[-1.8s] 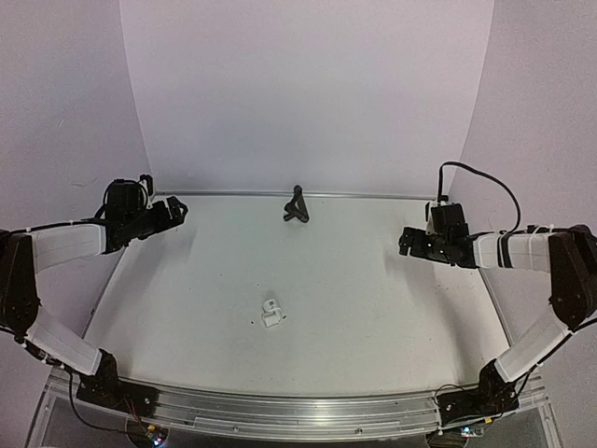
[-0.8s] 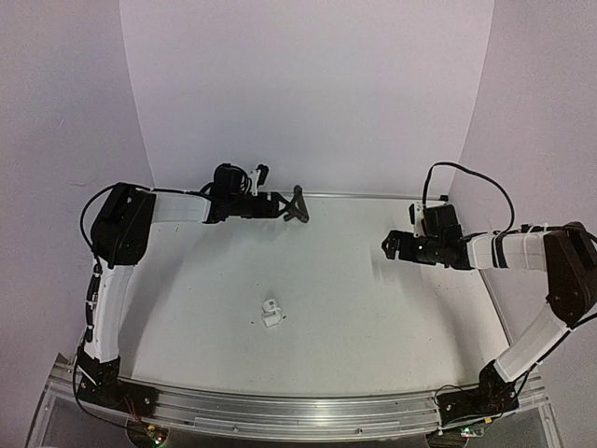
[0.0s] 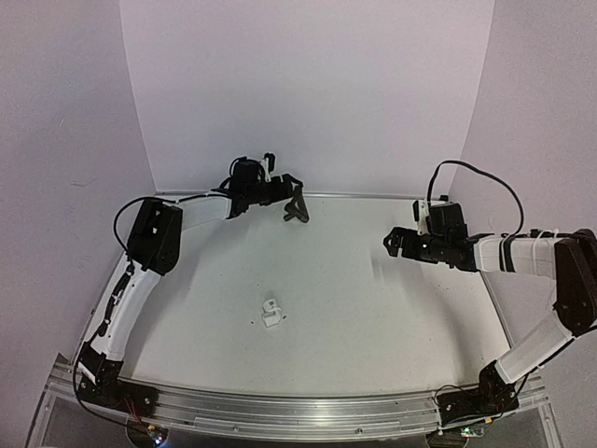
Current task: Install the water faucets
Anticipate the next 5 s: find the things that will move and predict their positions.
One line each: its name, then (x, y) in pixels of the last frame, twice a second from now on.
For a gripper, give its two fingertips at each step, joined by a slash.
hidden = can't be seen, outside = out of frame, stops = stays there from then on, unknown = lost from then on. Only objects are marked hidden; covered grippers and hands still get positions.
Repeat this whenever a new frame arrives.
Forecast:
dark metal faucet: (297, 206) (297, 206) (296, 208) (288, 212) (300, 226) (308, 235) (309, 230) (315, 225) (317, 223) (325, 220) (331, 219)
left gripper: (302, 185)/(301, 182) (296, 195)/(295, 191) (293, 201)/(291, 198) (289, 202)/(287, 198) (305, 213)/(303, 210) (313, 221)/(311, 218) (314, 215)/(313, 212) (319, 210)/(318, 207) (320, 210)/(319, 208) (319, 211)/(317, 210) (312, 215)/(303, 228)
right gripper: (383, 244)/(383, 241) (383, 242)/(383, 239) (383, 241)/(383, 238) (378, 242)/(378, 240) (340, 246)/(340, 245) (323, 238)/(323, 238) (328, 222)/(333, 243) (321, 214)/(315, 249) (318, 218)/(311, 243) (323, 220)/(326, 237) (329, 219)/(334, 230)

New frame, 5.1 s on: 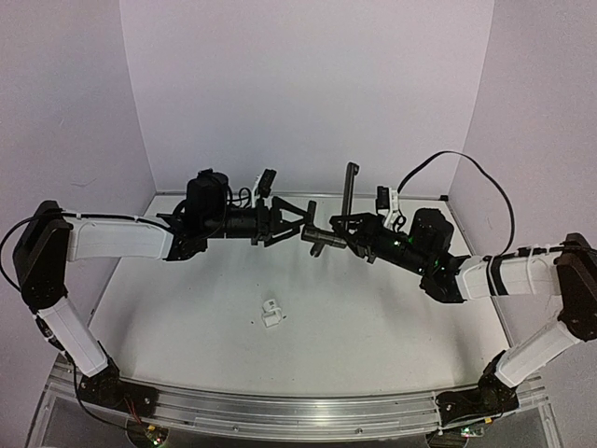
dark metal faucet: (332, 218) (329, 212) (328, 215) (328, 213) (310, 221) (279, 228) (261, 223) (254, 222) (248, 227) (245, 229) (252, 240)
left gripper: (311, 216)/(300, 231) (314, 217)/(309, 220) (317, 220)/(312, 225) (313, 219)/(309, 221) (295, 229)/(291, 226) (267, 236)/(264, 231) (247, 235)/(248, 228) (243, 233)/(245, 225) (240, 236)/(243, 228) (237, 237)/(240, 230) (246, 227)/(251, 217)
right gripper: (330, 219)/(335, 229) (326, 210)/(330, 220) (325, 214)/(330, 224) (325, 212)/(328, 221) (307, 224)/(310, 230) (299, 237)/(301, 236) (283, 237)/(285, 212) (251, 246)/(254, 211) (231, 250)/(235, 225) (225, 248)/(230, 231) (232, 257)/(236, 241)

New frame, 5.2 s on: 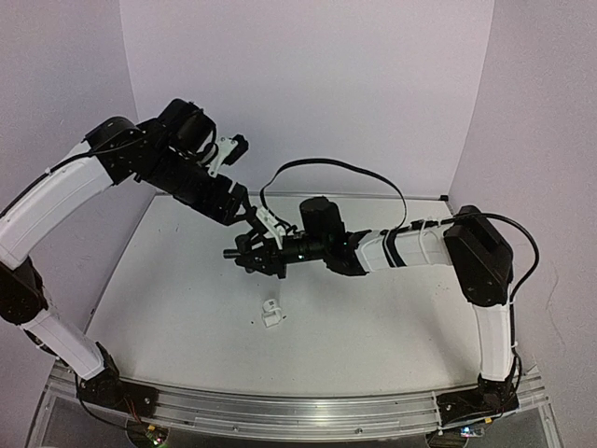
dark metal faucet: (256, 245) (342, 210) (374, 224) (380, 233) (384, 235) (388, 236) stops
white elbow pipe fitting: (271, 314) (271, 314) (271, 314) (271, 314) hidden hidden hidden (321, 297) (313, 312) (312, 308) (312, 305)
left gripper: (250, 222)/(256, 211) (208, 199)/(208, 196) (255, 275)/(254, 271) (277, 315)/(279, 303) (271, 324)/(281, 313) (268, 321)/(279, 315) (291, 312)/(299, 307) (328, 291)/(316, 304) (322, 305)/(310, 319) (318, 295)/(299, 312) (316, 287)/(301, 295)
right gripper: (235, 261)/(239, 245) (320, 219)/(325, 207) (354, 233)/(359, 221) (359, 242)/(365, 230) (363, 245)/(369, 233) (367, 246)/(373, 233) stops

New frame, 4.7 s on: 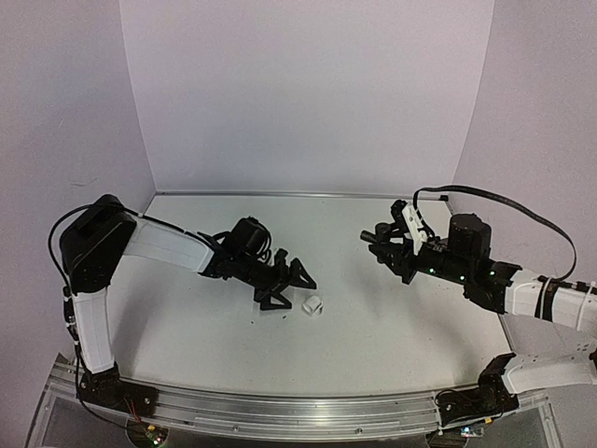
dark metal faucet: (391, 237) (390, 237) (390, 239) (390, 239) (390, 239) (391, 238) (383, 229) (364, 219) (320, 213) (310, 209) (308, 203)
white elbow pipe fitting: (312, 305) (312, 305) (312, 305) (312, 305) (312, 305) (312, 305) (284, 266) (255, 221) (252, 207) (252, 212) (250, 206)
left gripper: (316, 287)/(292, 307) (316, 287)/(308, 286) (335, 288)/(324, 286) (324, 301)/(314, 293) (318, 309)/(309, 298) (317, 309)/(310, 299) (291, 266)/(283, 263) (262, 217)/(253, 222) (256, 197)/(246, 215) (255, 200)/(249, 221) (254, 194)/(250, 215)
right gripper: (368, 247)/(375, 234) (368, 247)/(375, 234) (368, 249)/(375, 236) (368, 249)/(375, 236) (368, 249)/(375, 236) (368, 248)/(375, 235) (361, 238)/(367, 226) (343, 228)/(348, 215) (298, 230)/(303, 212) (285, 230)/(290, 209) (282, 223)/(288, 202)

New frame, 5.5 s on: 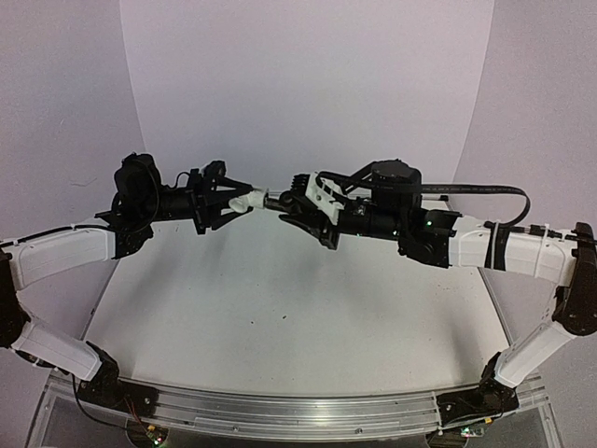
dark metal faucet: (305, 197) (303, 195) (301, 193) (298, 194) (298, 192) (296, 186) (291, 185) (287, 183) (285, 187) (282, 194) (277, 200)
white elbow pipe fitting: (248, 201) (247, 201) (244, 199) (243, 196) (244, 192) (244, 183) (242, 178) (239, 174) stops
left gripper: (253, 188)/(251, 209) (252, 188)/(250, 210) (249, 187)/(248, 208) (246, 186)/(245, 205) (248, 184)/(243, 200) (246, 179)/(241, 190) (244, 179)/(237, 179) (241, 181)/(235, 168) (241, 183)/(238, 163) (240, 185)/(242, 161) (237, 184)/(243, 161)
right gripper: (279, 217)/(285, 195) (277, 215)/(284, 193) (272, 211)/(281, 190) (270, 208)/(278, 189) (271, 204)/(279, 189) (272, 195)/(281, 184) (271, 190)/(278, 180) (268, 184)/(275, 176) (266, 181)/(270, 182) (266, 180)/(264, 189) (264, 181)/(261, 191)

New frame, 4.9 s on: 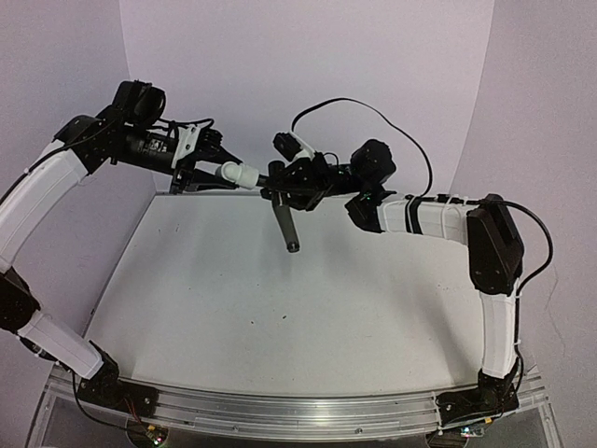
dark metal faucet: (278, 202) (276, 194) (287, 203) (308, 210) (328, 200) (332, 195) (332, 191) (324, 188) (318, 186) (313, 183) (303, 185)
white elbow pipe fitting: (239, 175) (239, 165) (249, 179) (272, 197) (283, 193) (283, 191) (282, 189) (279, 180) (275, 169) (273, 161) (267, 167)
left gripper: (237, 187)/(243, 163) (236, 176)/(243, 153) (247, 196)/(254, 163) (251, 186)/(246, 172) (275, 175)/(266, 203) (296, 175)/(289, 204) (301, 183)/(295, 199) (298, 180)/(293, 186) (293, 178)/(292, 168) (289, 180)/(292, 154) (281, 188)/(287, 154)
right gripper: (264, 183)/(261, 193) (262, 176)/(259, 186) (272, 190)/(272, 194) (294, 207)/(297, 203) (307, 209)/(314, 195) (309, 207)/(316, 192) (309, 203)/(316, 188) (306, 194)/(313, 185) (302, 184)/(306, 180) (300, 174)/(299, 181) (291, 174)/(289, 182)

